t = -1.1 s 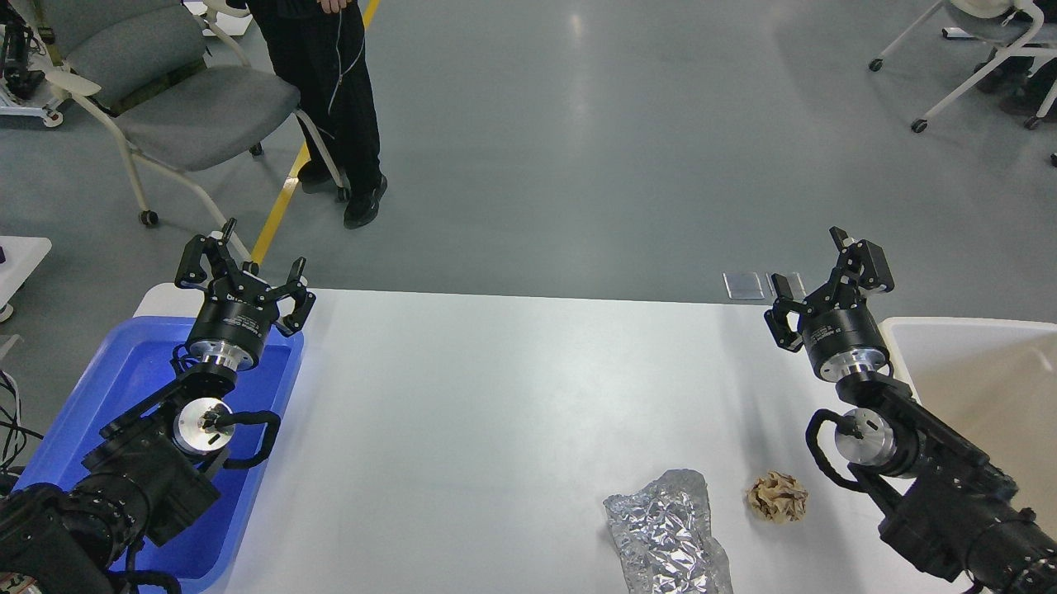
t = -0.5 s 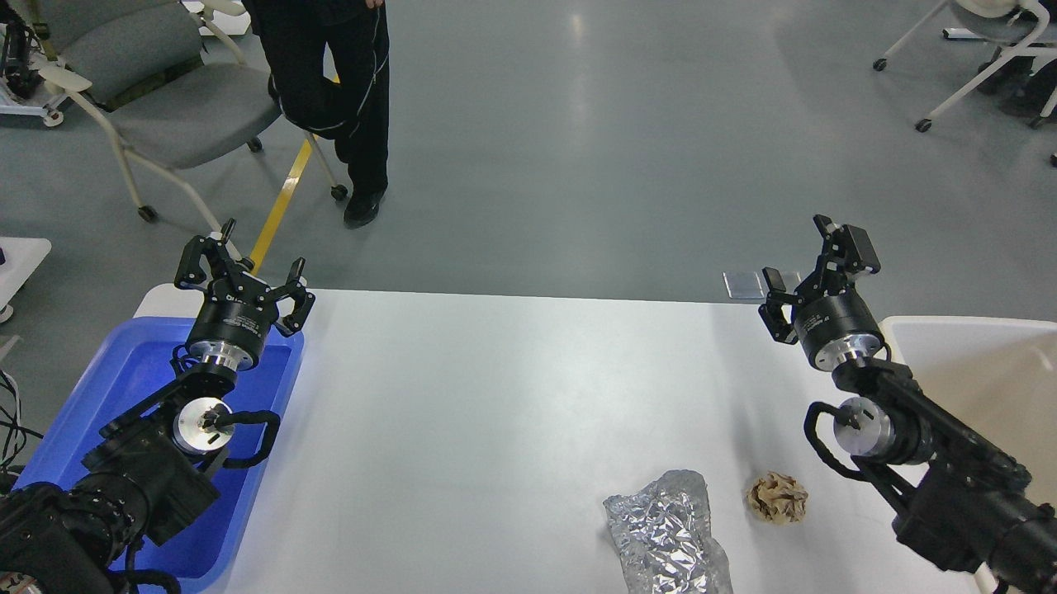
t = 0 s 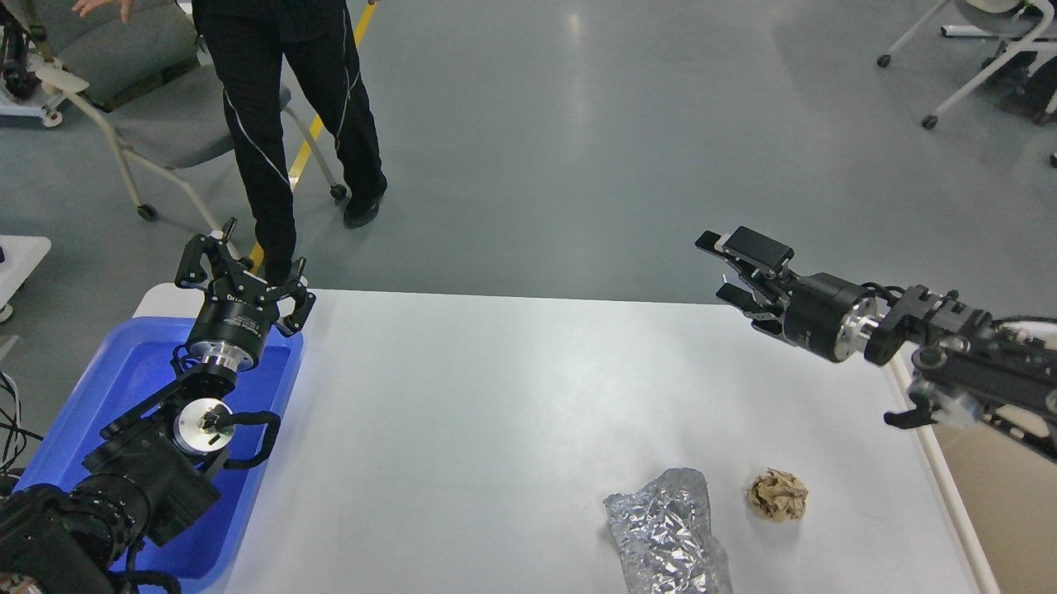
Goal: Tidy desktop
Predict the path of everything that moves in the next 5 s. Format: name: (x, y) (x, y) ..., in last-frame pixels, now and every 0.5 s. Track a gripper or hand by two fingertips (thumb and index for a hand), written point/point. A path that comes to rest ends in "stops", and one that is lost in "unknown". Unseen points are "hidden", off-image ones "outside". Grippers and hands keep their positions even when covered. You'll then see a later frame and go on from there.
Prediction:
crumpled silver foil bag: (671, 543) (671, 543) (671, 543) (671, 543) (671, 543) (675, 537) (688, 523) (750, 400) (817, 280) (928, 183) hidden
human hand on the left: (125, 20)/(83, 15) (85, 86)/(72, 102) (69, 82)/(56, 96) (60, 81)/(51, 99) (60, 76)/(50, 91) (80, 82)/(74, 99) (107, 91)/(106, 111) (92, 3)/(101, 15) outside outside outside
human hand on the right: outside outside outside (211, 8)/(218, 20) (210, 7)/(215, 18) (227, 14)/(235, 26) (247, 26)/(258, 37) (248, 62)/(262, 77) (234, 54)/(247, 71) stops
robot's right gripper: (689, 222)/(711, 266) (674, 389)/(726, 399) (701, 504)/(761, 509) (696, 540)/(756, 546) (683, 533)/(722, 536) (703, 546)/(703, 546) (717, 522)/(717, 522) (776, 391)/(776, 391) (821, 291)/(821, 291) (969, 187)/(969, 187) outside

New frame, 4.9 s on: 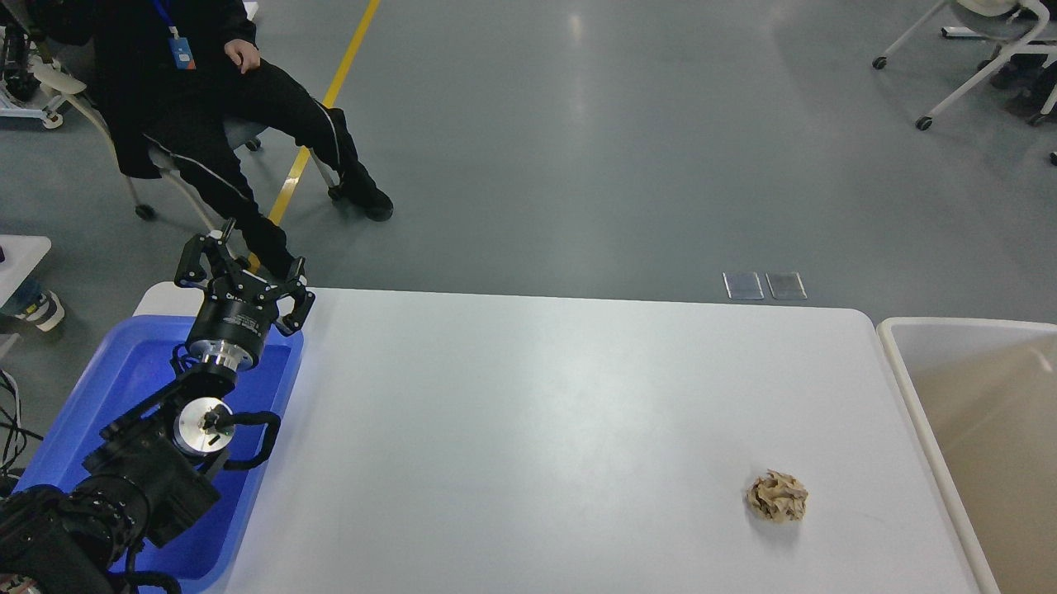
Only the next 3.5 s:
crumpled silver foil bag: hidden hidden (1052, 421) (1048, 440) (1038, 425) (978, 534) hidden hidden
robot's right gripper: outside outside outside outside outside/(1037, 453) outside/(1030, 440) (1055, 368)/(1015, 422) (977, 281)/(923, 329)

